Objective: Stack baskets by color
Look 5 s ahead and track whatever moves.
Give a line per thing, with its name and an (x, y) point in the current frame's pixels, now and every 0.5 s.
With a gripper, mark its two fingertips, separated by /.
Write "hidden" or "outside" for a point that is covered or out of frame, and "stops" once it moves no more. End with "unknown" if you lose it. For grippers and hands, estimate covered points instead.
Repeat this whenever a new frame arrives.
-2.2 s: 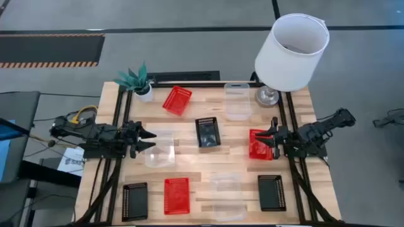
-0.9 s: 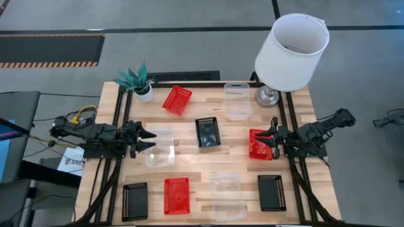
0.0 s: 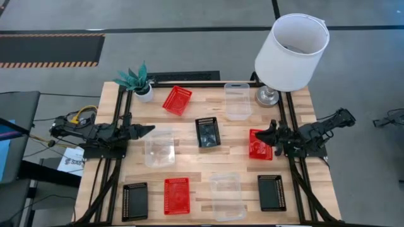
robot's left gripper: (155, 126)/(155, 127) (152, 123)/(148, 122) (151, 110)/(152, 109) (162, 100)/(168, 101) (162, 97)/(171, 100) (163, 96)/(171, 98) (168, 99)/(171, 100) (169, 98)/(175, 99) (166, 93)/(173, 95) (168, 98)/(175, 101) (170, 99)/(177, 102)
robot's right gripper: (256, 134)/(255, 132) (261, 123)/(260, 123) (263, 101)/(264, 99) (251, 107)/(253, 104) (246, 111)/(248, 109) (244, 114)/(246, 111) (244, 115)/(246, 112) (237, 121)/(240, 119) (239, 141)/(243, 139) (264, 174)/(268, 173) (278, 187)/(290, 183)

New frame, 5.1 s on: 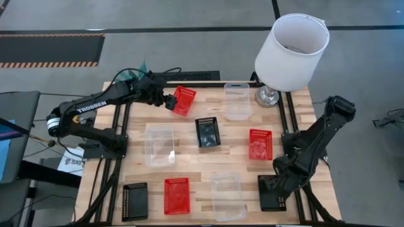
black plastic basket: (271, 193) (272, 194) (272, 195) (260, 174) (243, 149) (229, 143) (215, 136) (207, 133) (207, 135) (208, 136) (208, 140)
robot's right gripper: (278, 186)/(289, 183) (275, 186)/(283, 185) (279, 192)/(280, 191) (277, 166)/(277, 166) (236, 126)/(236, 126) (213, 119)/(213, 119) (212, 121)/(213, 121) (212, 126)/(214, 125) (212, 128)/(216, 126) (215, 123)/(221, 121) (217, 136)/(222, 133)

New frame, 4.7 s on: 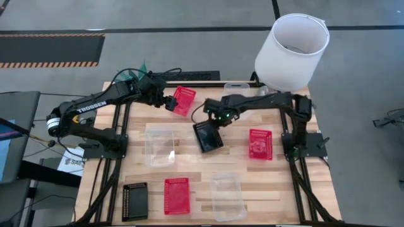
red plastic basket: (182, 101) (182, 101) (182, 101) (182, 101) (182, 101) (182, 101) (182, 101) (183, 102) (189, 106) (203, 113) (213, 113)
black plastic basket: (208, 136) (207, 142) (207, 148) stops
black plastic basket: (208, 137) (207, 143) (207, 148) stops
robot's left gripper: (170, 101)/(177, 103) (170, 101)/(177, 103) (169, 102)/(176, 105) (169, 103)/(176, 106) (173, 121)/(179, 125) (172, 106)/(179, 111) (164, 99)/(172, 102) (167, 103)/(172, 105) (177, 108)/(177, 108) (190, 116)/(190, 116) (200, 109)/(200, 109)
robot's right gripper: (214, 130)/(220, 127) (219, 139)/(220, 138) (215, 147)/(217, 147) (210, 142)/(214, 141) (239, 132)/(245, 129) (245, 140)/(252, 137) (246, 142)/(252, 140) (246, 144)/(252, 142) (244, 145)/(249, 143) (237, 144)/(242, 142) (239, 139)/(245, 138)

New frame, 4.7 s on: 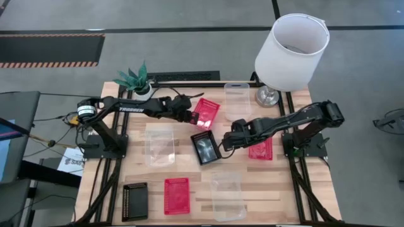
red plastic basket: (205, 113) (218, 113) (229, 125) (232, 137) (233, 146) (234, 149) (234, 149) (234, 149) (235, 148) (237, 142) (254, 135)
robot's left gripper: (192, 116)/(192, 116) (205, 113)/(205, 113) (220, 133)/(220, 133) (219, 141)/(219, 141) (221, 146)/(222, 146) (227, 135)/(232, 134) (206, 105)/(210, 105) (189, 87)/(192, 88) stops
robot's right gripper: (234, 143)/(239, 142) (246, 141)/(251, 140) (259, 147)/(264, 146) (261, 150)/(267, 149) (263, 150)/(268, 148) (261, 149)/(270, 147) (238, 158)/(246, 158) (239, 161)/(246, 161) (241, 161)/(243, 161) (246, 153)/(246, 153) (269, 138)/(270, 138)

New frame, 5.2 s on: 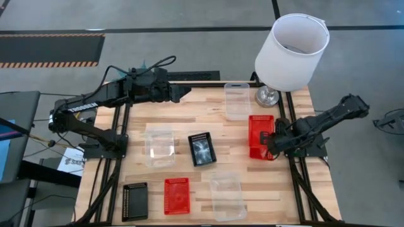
red plastic basket: (262, 132) (262, 139) (258, 142) (257, 145) (256, 147) (255, 148) (255, 148) (255, 148) (247, 147) (242, 146) (238, 146)
red plastic basket: (261, 145) (261, 145) (258, 145) (257, 146) (256, 148) (255, 148) (255, 148) (255, 148) (247, 147) (242, 147) (238, 147)
robot's left gripper: (185, 88)/(190, 89) (185, 88)/(190, 89) (186, 89)/(190, 90) (186, 89)/(190, 90) (185, 89)/(190, 91) (184, 95)/(189, 96) (183, 100)/(188, 102) (181, 106)/(186, 109) (180, 107)/(185, 110) (174, 110)/(180, 114) (151, 117)/(159, 119)
robot's right gripper: (272, 141)/(272, 141) (271, 148)/(271, 148) (266, 151)/(267, 151) (265, 155)/(266, 155) (265, 155)/(268, 156) (273, 148)/(280, 149) (275, 147)/(281, 147) (270, 149)/(275, 149) (260, 147)/(265, 147) (246, 142)/(250, 142) (240, 132)/(245, 131)

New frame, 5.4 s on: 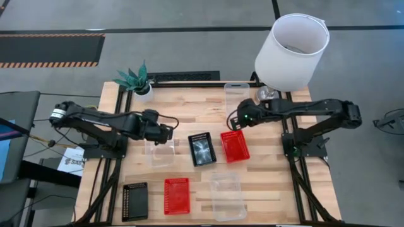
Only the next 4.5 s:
clear plastic container: (237, 102) (237, 102) (237, 102) (237, 102) (237, 102) (237, 102) (237, 102) (235, 97) (227, 90) (203, 104)
robot's left gripper: (157, 126)/(165, 128) (159, 129)/(166, 130) (169, 132)/(175, 133) (176, 128)/(183, 130) (180, 130)/(185, 130) (169, 114)/(173, 114) (161, 111)/(164, 110) (138, 103)/(140, 101) (134, 104)/(137, 102) (133, 103)/(136, 102)
robot's right gripper: (236, 121)/(240, 120) (234, 118)/(238, 117) (235, 118)/(238, 117) (234, 118)/(238, 117) (232, 114)/(236, 112) (225, 113)/(231, 110) (225, 115)/(232, 111) (228, 111)/(229, 111) (210, 103)/(210, 103) (191, 123)/(191, 123)

